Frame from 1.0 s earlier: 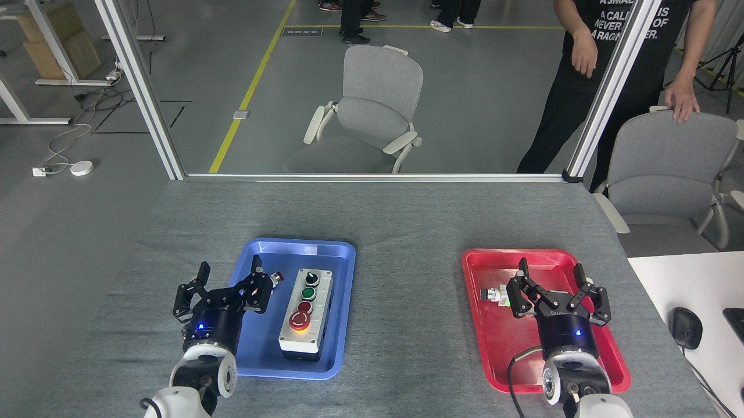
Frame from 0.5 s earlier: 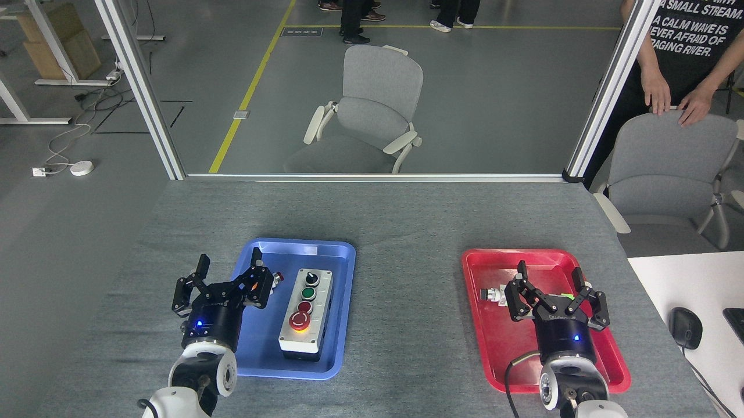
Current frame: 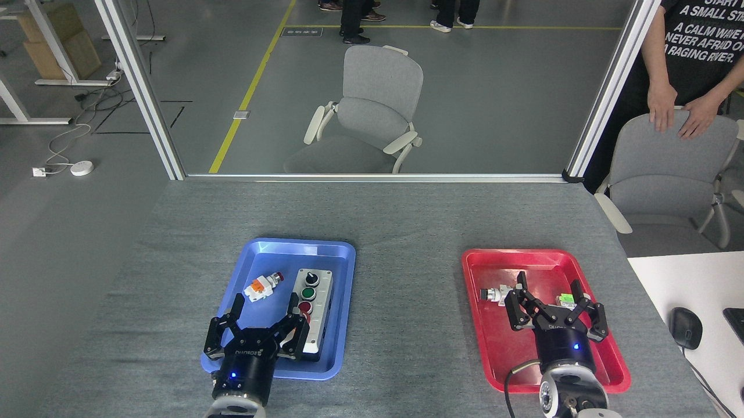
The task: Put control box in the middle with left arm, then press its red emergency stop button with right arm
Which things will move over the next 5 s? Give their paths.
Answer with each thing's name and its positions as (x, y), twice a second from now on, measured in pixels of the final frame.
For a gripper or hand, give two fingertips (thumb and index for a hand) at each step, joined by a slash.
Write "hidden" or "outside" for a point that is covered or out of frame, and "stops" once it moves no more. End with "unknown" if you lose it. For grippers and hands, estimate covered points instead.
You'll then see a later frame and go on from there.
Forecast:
grey control box with buttons: (306, 313) (306, 313) (306, 313) (306, 313) (305, 313) (304, 311) (301, 306) (305, 286) (358, 273) (409, 286) (420, 300)
hand on the right: (684, 109)/(679, 135) (684, 109)/(679, 136) (694, 111)/(690, 137) (695, 111)/(691, 137) (695, 111)/(691, 137) outside outside outside outside outside (720, 54)/(717, 64)
robot's left gripper: (240, 296)/(289, 293) (263, 335)/(311, 333) (267, 336)/(314, 335) (272, 323)/(318, 322) (274, 320)/(318, 320) (274, 322)/(318, 322) (295, 315)/(297, 315) (296, 298)/(296, 298) (356, 277)/(356, 277) (407, 296)/(407, 296) (413, 311)/(413, 311)
robot's right gripper: (571, 279)/(522, 273) (553, 280)/(505, 277) (547, 277)/(499, 274) (546, 281)/(497, 280) (548, 287)/(498, 287) (549, 291)/(500, 290) (555, 288)/(505, 287) (561, 291)/(511, 289) (564, 292)/(513, 289) (557, 293)/(507, 291) (550, 296)/(501, 294)

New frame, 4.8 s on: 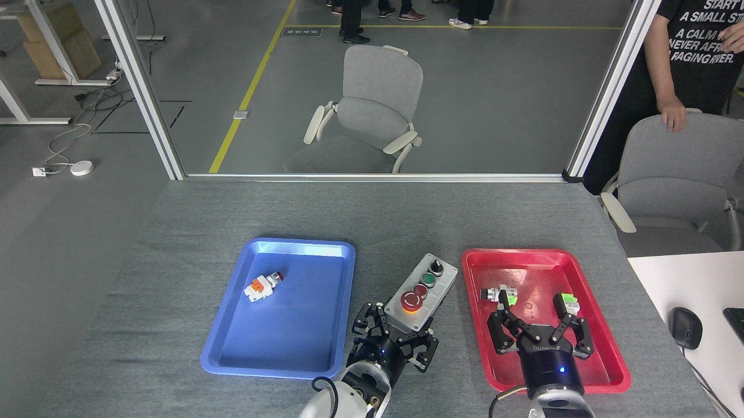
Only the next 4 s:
grey control box with buttons: (421, 296) (419, 305) (416, 311) (411, 315) stops
hand on the right: (723, 28)/(718, 38) (714, 94)/(715, 105) (711, 121)/(714, 131) stops
robot's left gripper: (412, 303)/(412, 303) (402, 310)/(419, 321) (387, 319)/(415, 337) (376, 326)/(413, 348) (379, 340)/(420, 360) (335, 320)/(380, 334) (264, 293)/(311, 296) (230, 279)/(278, 277) (220, 276)/(268, 273)
robot's right gripper: (552, 293)/(503, 291) (547, 297)/(498, 295) (541, 298)/(492, 296) (534, 302)/(486, 300) (512, 302)/(470, 301) (445, 303)/(445, 303) (411, 309)/(411, 309) (402, 321)/(402, 321) (456, 294)/(417, 300)

